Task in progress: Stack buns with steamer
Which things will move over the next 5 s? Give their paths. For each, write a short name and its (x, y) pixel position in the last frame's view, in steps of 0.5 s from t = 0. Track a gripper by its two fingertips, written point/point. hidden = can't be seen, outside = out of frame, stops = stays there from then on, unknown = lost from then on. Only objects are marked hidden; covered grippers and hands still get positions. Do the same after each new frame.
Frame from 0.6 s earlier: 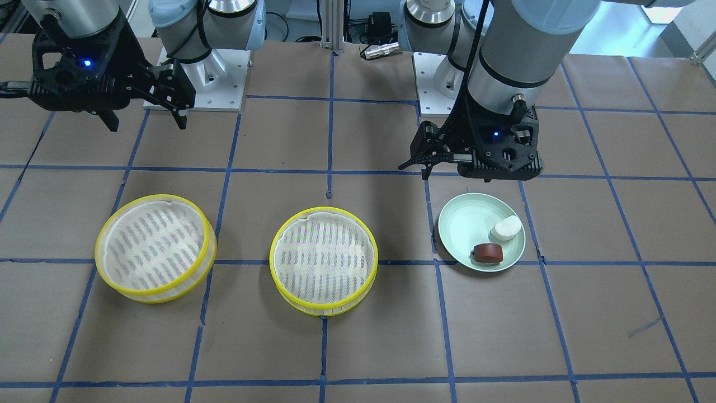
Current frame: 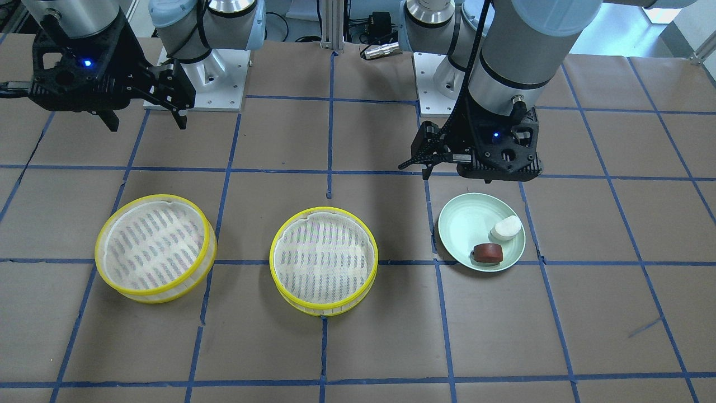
yellow-rimmed steamer tray: (156, 247) (156, 247) (156, 247) (156, 247) (156, 247) (156, 247) (156, 247) (156, 247) (156, 249) (156, 251) (200, 252)
white bun: (506, 228) hidden hidden hidden hidden hidden hidden (335, 242) (335, 237) (336, 233) hidden
robot's left gripper: (488, 179)/(433, 173) (519, 212)/(473, 195) (537, 239)/(502, 214) (520, 233)/(494, 209) (508, 227)/(499, 220) (493, 223)/(491, 221) (400, 224)/(396, 223) (340, 233)/(331, 230) (369, 227)/(329, 215) (456, 240)/(417, 220) (512, 249)/(473, 232)
robot's right gripper: (182, 126)/(120, 128) (165, 131)/(102, 132) (93, 165)/(34, 164) (79, 218)/(26, 218) (92, 233)/(42, 232) (116, 240)/(71, 239) (131, 243)/(88, 243) (125, 246)/(101, 246) (99, 246)/(95, 246) (88, 243)/(84, 243) (161, 240)/(156, 239)

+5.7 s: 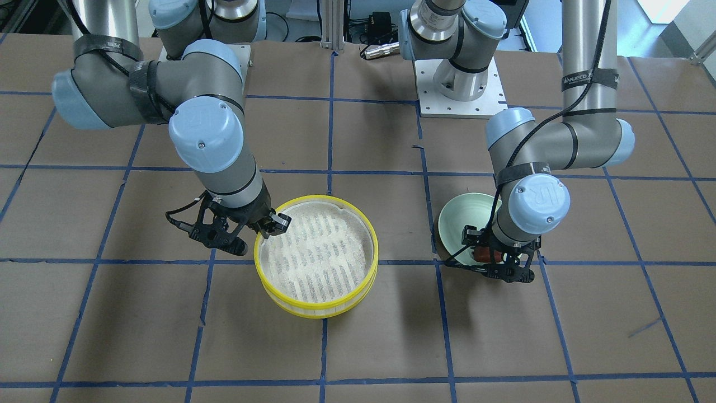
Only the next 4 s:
brown bun: (487, 253) (488, 253) (488, 254) (464, 248) (415, 236) (365, 224) (353, 219) (351, 225) (350, 232)
robot's left gripper: (508, 248)/(472, 244) (499, 249)/(478, 247) (491, 248)/(487, 247) (480, 236)/(477, 236) (410, 223)/(407, 224) (360, 215)/(354, 216) (370, 210)/(334, 219) (412, 178)/(363, 183) (482, 159)/(429, 159)
robot's right gripper: (267, 233)/(263, 231) (276, 232)/(272, 231) (274, 232)/(270, 231) (275, 229)/(271, 228) (275, 228)/(270, 226) (242, 237)/(205, 227) (176, 199)/(126, 190) (169, 140)/(110, 132) (177, 132)/(117, 126)

